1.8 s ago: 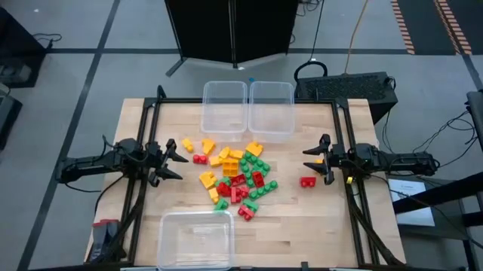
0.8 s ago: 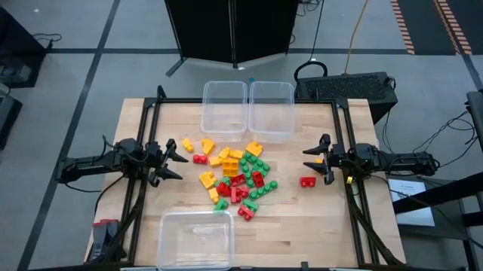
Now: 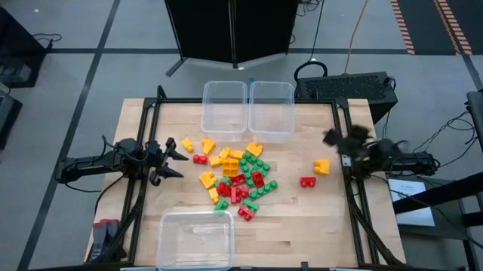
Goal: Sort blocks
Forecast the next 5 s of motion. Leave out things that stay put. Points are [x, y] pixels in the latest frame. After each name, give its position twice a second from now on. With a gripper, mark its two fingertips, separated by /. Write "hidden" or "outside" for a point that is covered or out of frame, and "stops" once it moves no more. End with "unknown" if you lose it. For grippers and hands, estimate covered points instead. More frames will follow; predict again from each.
red block: [308, 181] [308, 181] [308, 181] [308, 181] [308, 181] [308, 181] [303, 170] [290, 141] [277, 112] [272, 98] [274, 98]
robot's left gripper: [188, 161]/[184, 170] [185, 154]/[179, 158] [186, 138]/[183, 141] [186, 138]/[183, 142] [186, 139]/[184, 143] [187, 141]/[185, 144] stops
robot's right gripper: [335, 134]/[327, 130] [321, 128]/[322, 120] [310, 179]/[312, 169] [304, 181]/[305, 171] [307, 188]/[309, 174] [309, 185]/[311, 176] [294, 183]/[296, 177] [272, 113]/[272, 113] [271, 105]/[272, 104] [266, 109]/[273, 99] [272, 111]/[279, 101]

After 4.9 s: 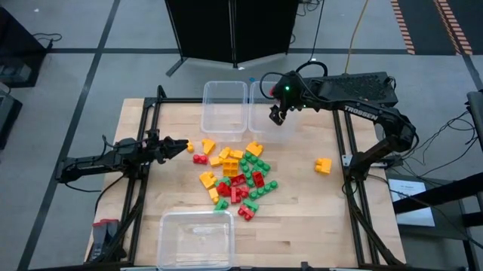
red block: [275, 93] [270, 120] [273, 112] stops
long green block: [263, 190] [263, 190] [263, 190] [263, 190] [263, 190] hidden hidden hidden hidden [226, 123] [217, 97]
robot's right gripper: [270, 109]/[278, 98] [271, 115]/[277, 104] [258, 158]/[258, 144] [269, 191]/[264, 178] [271, 196]/[267, 183] [267, 192]/[264, 179] [265, 188]/[262, 176] [267, 187]/[266, 182] [263, 182]/[263, 176] [225, 127]/[227, 121] [219, 105]/[222, 100]

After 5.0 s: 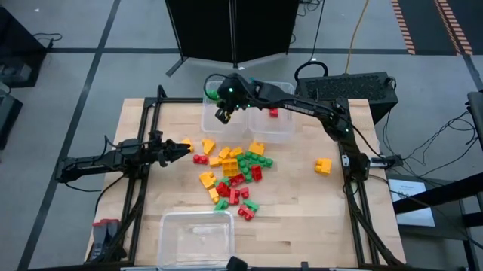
long green block: [217, 97] [225, 127] stops
yellow block: [323, 166] [323, 166] [323, 166] [323, 166] [323, 166] [323, 166] [323, 166] [317, 166] [287, 166] [278, 169] [276, 170]
robot's right gripper: [219, 105]/[222, 100] [218, 111]/[226, 98] [267, 141]/[270, 126] [309, 141]/[324, 137] [315, 163]/[330, 164] [317, 165]/[332, 167] [319, 166]/[333, 168] [318, 167]/[328, 167] [288, 165]/[292, 164] [277, 166]/[282, 161] [286, 177]/[283, 163]

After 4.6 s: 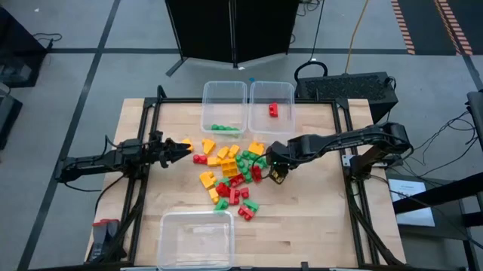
yellow block: [277, 170] [276, 171] [274, 171] [271, 171] [268, 172] [266, 172] [264, 172] [265, 172] [268, 172] [252, 167] [236, 161]
robot's right gripper: [277, 169]/[282, 162] [287, 176]/[283, 162] [281, 175]/[274, 162] [281, 174]/[277, 164] [266, 171]/[265, 166] [266, 176]/[266, 175] [266, 180]/[262, 165] [268, 182]/[264, 168] [268, 179]/[267, 174] [267, 175]/[266, 170] [225, 172]/[226, 166]

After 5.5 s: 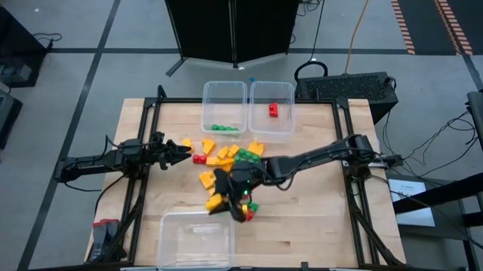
yellow block: [214, 202] [202, 227] [207, 236] [217, 233] stops
robot's left gripper: [191, 151]/[190, 155] [191, 151]/[190, 154] [191, 152]/[190, 155] [191, 152]/[190, 155] [185, 146]/[184, 152] [169, 161]/[167, 165] [153, 189]/[151, 191] [156, 186]/[154, 188] [159, 183]/[158, 184] [162, 177]/[162, 178] [164, 173]/[164, 174]
robot's right gripper: [208, 212]/[205, 206] [196, 240]/[193, 232] [195, 240]/[194, 230] [201, 230]/[200, 214] [249, 182]/[250, 168] [259, 171]/[261, 159] [251, 164]/[256, 154] [249, 167]/[255, 158] [253, 175]/[261, 166] [249, 177]/[257, 167] [254, 176]/[257, 172]

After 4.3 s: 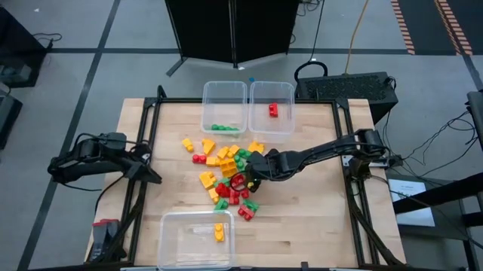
robot's left gripper: [161, 180]/[160, 181] [164, 173]/[164, 174] [165, 172]/[165, 174] [165, 170]/[165, 172] [165, 170]/[165, 172] stops
robot's right gripper: [249, 176]/[259, 165] [251, 179]/[258, 170] [254, 178]/[257, 174] [254, 138]/[258, 134] [270, 106]/[274, 103] [266, 113]/[275, 107] [257, 114]/[263, 104] [255, 168]/[257, 156] [253, 173]/[255, 162] [253, 174]/[255, 163] [255, 173]/[257, 167]

